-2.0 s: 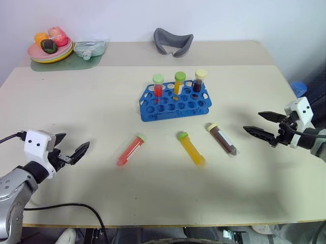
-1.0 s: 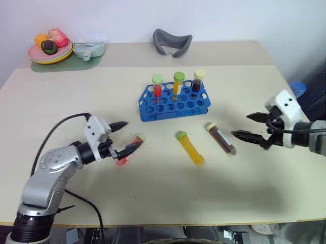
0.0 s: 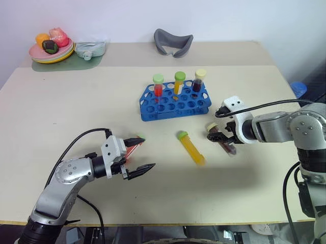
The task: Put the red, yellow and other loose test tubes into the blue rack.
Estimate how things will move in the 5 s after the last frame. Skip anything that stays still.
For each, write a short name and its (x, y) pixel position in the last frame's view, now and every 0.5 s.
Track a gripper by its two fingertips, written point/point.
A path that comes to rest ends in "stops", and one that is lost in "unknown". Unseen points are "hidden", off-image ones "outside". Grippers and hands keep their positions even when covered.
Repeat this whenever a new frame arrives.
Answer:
brown test tube with cream cap: (223, 140) (223, 140) (223, 140) (208, 110) (204, 100) (201, 89) (201, 87) (200, 89) (200, 92) (199, 97) (200, 97)
left gripper: (146, 140)/(156, 164) (145, 139)/(156, 163) (146, 138)/(157, 162) (138, 134)/(150, 157) (139, 126)/(152, 147) (140, 119)/(155, 138) (141, 114)/(157, 133) (139, 114)/(155, 133) (138, 114)/(153, 133) (127, 120)/(141, 140) (128, 137)/(137, 161)
right gripper: (207, 137)/(221, 117) (210, 137)/(221, 124) (213, 136)/(222, 130) (200, 108)/(209, 101) (198, 97)/(208, 91) (195, 85)/(206, 82) (196, 79)/(210, 76) (197, 76)/(216, 71) (198, 72)/(223, 66) (195, 93)/(218, 79) (181, 136)/(194, 118)

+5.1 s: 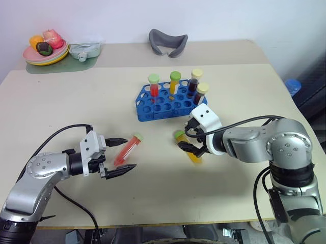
yellow test tube with green cap: (188, 147) (185, 131) (182, 111) (178, 90) (182, 85) (179, 87) (177, 89) (177, 95) (179, 99) stops
left gripper: (128, 141)/(137, 165) (129, 143)/(137, 167) (127, 143)/(136, 166) (126, 142)/(136, 166) (128, 128)/(141, 149) (127, 127)/(140, 147) (125, 127)/(139, 146) (125, 123)/(139, 142) (114, 112)/(131, 127) (115, 118)/(132, 133) (123, 134)/(137, 146)
right gripper: (178, 144)/(190, 126) (176, 126)/(187, 111) (173, 104)/(185, 94) (170, 83)/(182, 77) (176, 77)/(188, 74) (174, 80)/(186, 78) (172, 83)/(184, 81) (168, 83)/(186, 77) (161, 98)/(181, 78) (165, 137)/(175, 107) (170, 163)/(173, 132)

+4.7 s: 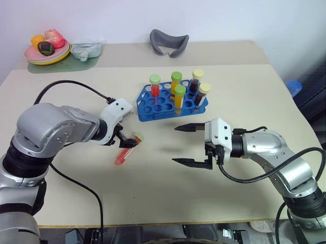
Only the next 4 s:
red test tube with green cap: (128, 149) (128, 149) (123, 144) (130, 110) (149, 80) (161, 91) (165, 95) stops
left gripper: (121, 128)/(138, 143) (125, 138)/(137, 149) (122, 137)/(131, 144) (130, 102)/(139, 108) (147, 71)/(158, 77) (159, 82)/(169, 89) (162, 86)/(172, 93) stops
right gripper: (172, 159)/(174, 129) (170, 166)/(172, 135) (170, 167)/(171, 135) (169, 163)/(173, 133) (173, 154)/(182, 128) (179, 149)/(191, 127) (180, 149)/(192, 127) (180, 147)/(193, 126) (181, 143)/(194, 124)

